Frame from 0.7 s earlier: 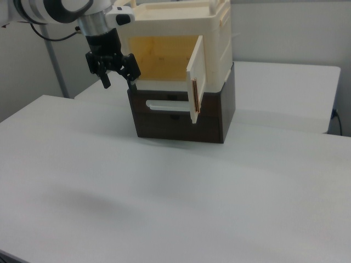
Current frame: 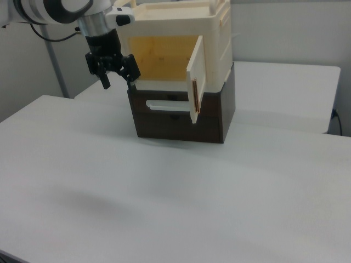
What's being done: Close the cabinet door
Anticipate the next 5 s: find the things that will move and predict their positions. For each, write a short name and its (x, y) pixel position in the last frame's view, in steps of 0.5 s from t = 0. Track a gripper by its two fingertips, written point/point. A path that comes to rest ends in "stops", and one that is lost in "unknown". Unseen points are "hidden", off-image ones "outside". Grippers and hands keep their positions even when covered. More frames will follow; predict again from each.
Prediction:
cream cabinet door with copper handle: (197, 78) (197, 78) (197, 78) (197, 78) (197, 78) (197, 78) (197, 78) (197, 78) (188, 78) (178, 75) (174, 69)
black robot gripper: (107, 88)/(133, 91) (106, 89)/(132, 92) (119, 84)/(140, 89) (135, 77)/(150, 83) (154, 69)/(163, 77) (184, 58)/(191, 62) (205, 72)/(214, 76) (225, 88)/(235, 94) (214, 89)/(222, 95) (196, 83)/(201, 89) (188, 76)/(190, 82)

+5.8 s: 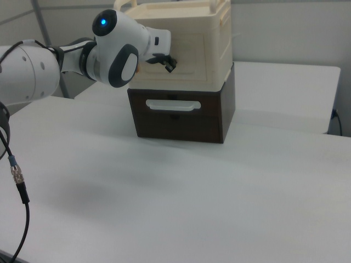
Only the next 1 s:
black robot gripper: (174, 65)/(171, 71) (157, 66)/(157, 72) (140, 67)/(143, 74)

